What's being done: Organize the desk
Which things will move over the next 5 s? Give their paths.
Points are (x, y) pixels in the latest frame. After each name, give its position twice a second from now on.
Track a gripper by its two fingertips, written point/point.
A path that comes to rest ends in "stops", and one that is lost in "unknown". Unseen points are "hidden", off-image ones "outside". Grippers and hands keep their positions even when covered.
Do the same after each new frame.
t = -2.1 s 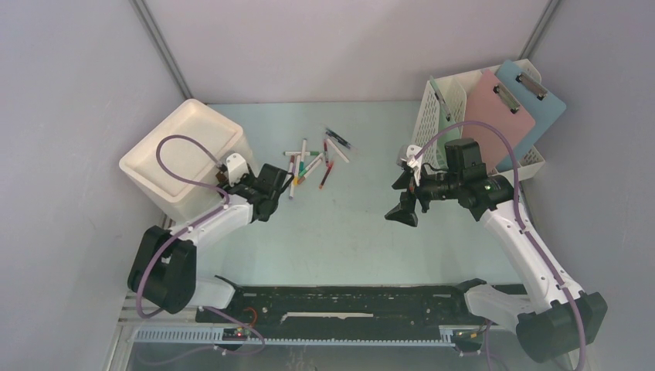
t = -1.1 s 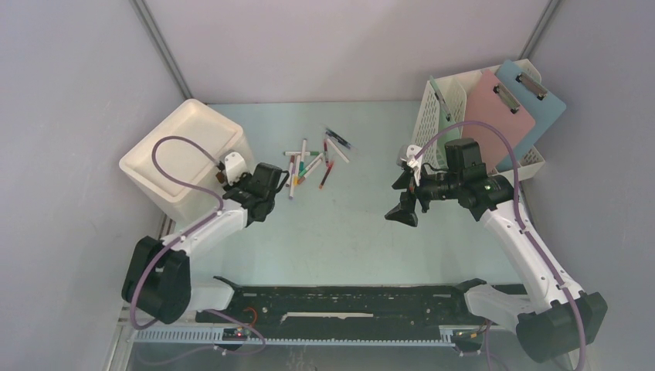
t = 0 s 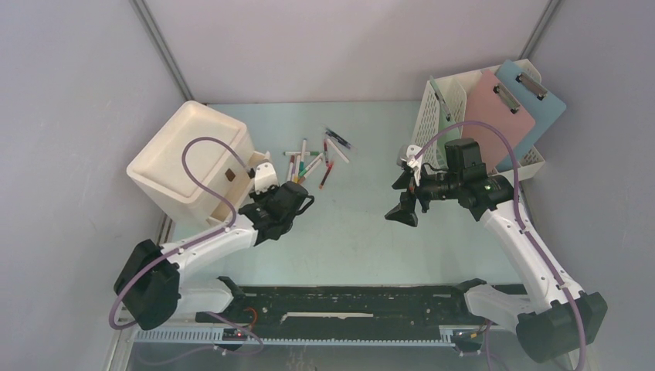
robot's left gripper: (267, 197)/(267, 197) (292, 199)/(309, 198) (313, 197)/(337, 204) (329, 182)/(354, 194) (322, 173)/(346, 179) (316, 176)/(339, 181) (316, 173)/(337, 178) (323, 175)/(335, 179) (324, 180)/(331, 182) (327, 182)/(327, 182) (326, 191)/(326, 191)

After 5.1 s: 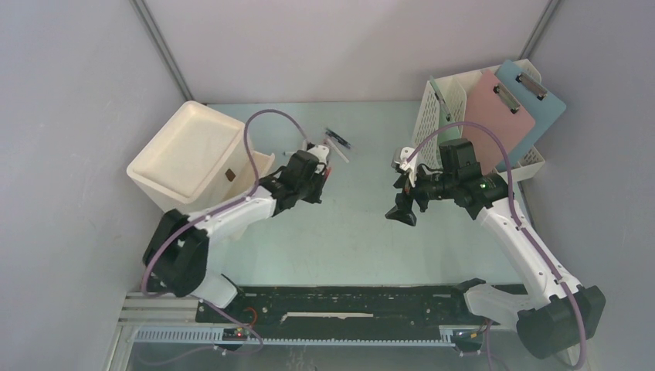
robot's left gripper: (320, 192)/(320, 192) (282, 181)/(282, 181) (250, 187)/(250, 187) (232, 188)/(244, 189) (240, 183)/(268, 184) (256, 178)/(288, 180) (258, 172)/(289, 174) (260, 170)/(291, 172) (262, 171)/(292, 173) (267, 171)/(297, 173) (273, 171)/(302, 172)
robot's right gripper: (385, 215)/(393, 188) (385, 215)/(392, 188) (385, 216)/(392, 188) (385, 216)/(392, 188) (382, 215)/(389, 188) (355, 175)/(365, 154) (346, 146)/(354, 138) (349, 135)/(354, 133) (347, 140)/(352, 139) (350, 139)/(355, 140) (348, 147)/(352, 148)

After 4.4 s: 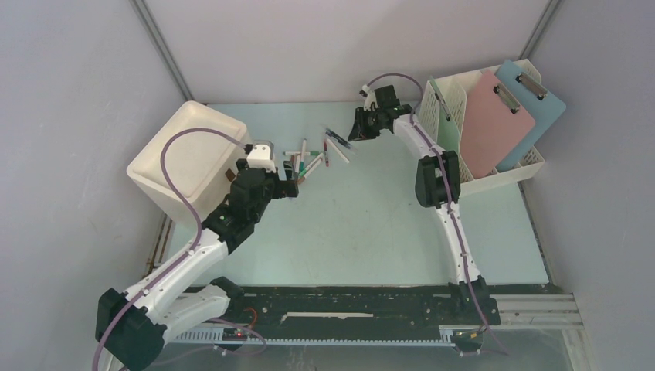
dark blue pen: (338, 139) (339, 141) (336, 145) (336, 147) (340, 152) (349, 166) (348, 174) (340, 174) (337, 178) (335, 178) (323, 181)
robot's left gripper: (266, 172)/(296, 173) (272, 170)/(300, 172) (280, 175)/(307, 176) (282, 180)/(309, 181) (284, 183)/(310, 183) (296, 188)/(317, 188) (313, 184)/(329, 182) (328, 177)/(339, 172) (334, 173)/(339, 169) (337, 171)/(337, 171) (327, 175)/(327, 175)
robot's right gripper: (350, 139)/(355, 139) (349, 147)/(353, 147) (345, 157)/(346, 157) (347, 159)/(349, 158) (352, 159)/(352, 159) (364, 176)/(364, 176) (364, 184)/(364, 184) (353, 184)/(353, 184) (349, 188)/(349, 188) (348, 189)/(348, 189) (349, 192)/(351, 184)

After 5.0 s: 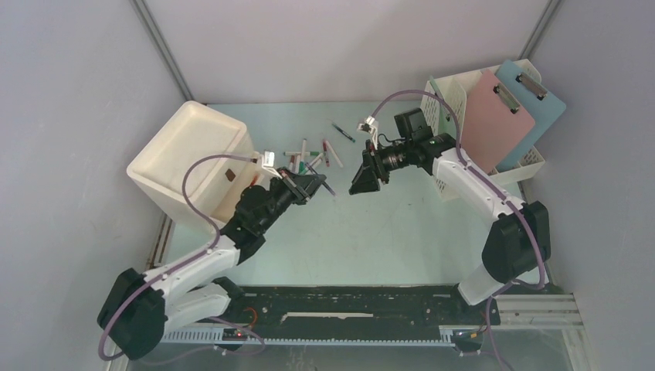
robot's left gripper: (324, 176)/(324, 176) (279, 172)/(279, 172) (247, 172)/(247, 172) (235, 176)/(245, 177) (231, 169)/(259, 172) (268, 160)/(299, 163) (299, 151)/(327, 153) (327, 148)/(336, 148) (329, 150)/(337, 150) (326, 159)/(333, 159) (326, 159)/(332, 159)
robot's right gripper: (349, 192)/(352, 184) (351, 192)/(353, 183) (352, 192)/(354, 183) (352, 192)/(355, 183) (353, 191)/(356, 182) (355, 190)/(357, 181) (358, 187)/(361, 178) (362, 184)/(365, 176) (365, 182)/(368, 174) stops

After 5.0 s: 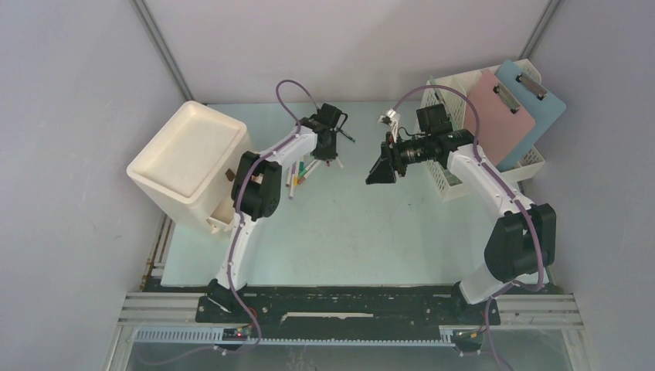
crimson pen: (326, 153) (326, 154) (322, 160) (310, 191) (311, 192) (311, 193) (309, 195) (303, 193) hidden hidden hidden
robot's left gripper: (326, 159)/(331, 159) (325, 163)/(328, 163) (324, 170)/(325, 170) (310, 202)/(312, 202) (305, 201)/(314, 203) (312, 187)/(318, 189) (314, 191)/(314, 192) (308, 192)/(308, 192) (286, 174)/(286, 174) (247, 175)/(247, 175) (239, 181)/(239, 181)

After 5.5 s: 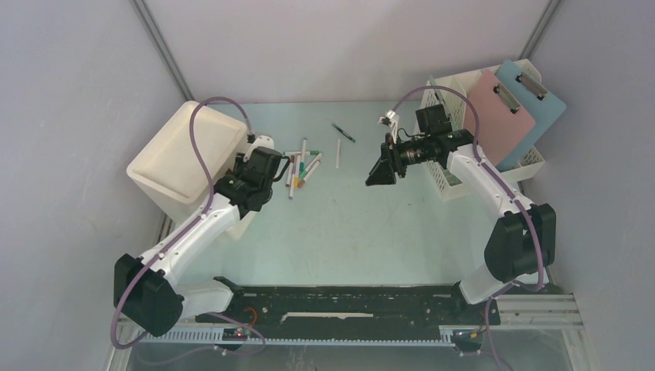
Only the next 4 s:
robot's left gripper: (233, 178)/(242, 180) (234, 177)/(259, 179) (253, 180)/(283, 181) stops
robot's right gripper: (366, 183)/(369, 175) (365, 183)/(369, 175) (365, 181)/(371, 172) (354, 150)/(362, 140) (346, 142)/(353, 134) (346, 139)/(352, 133) (348, 139)/(352, 132) (351, 136)/(351, 135) (353, 140)/(353, 139)

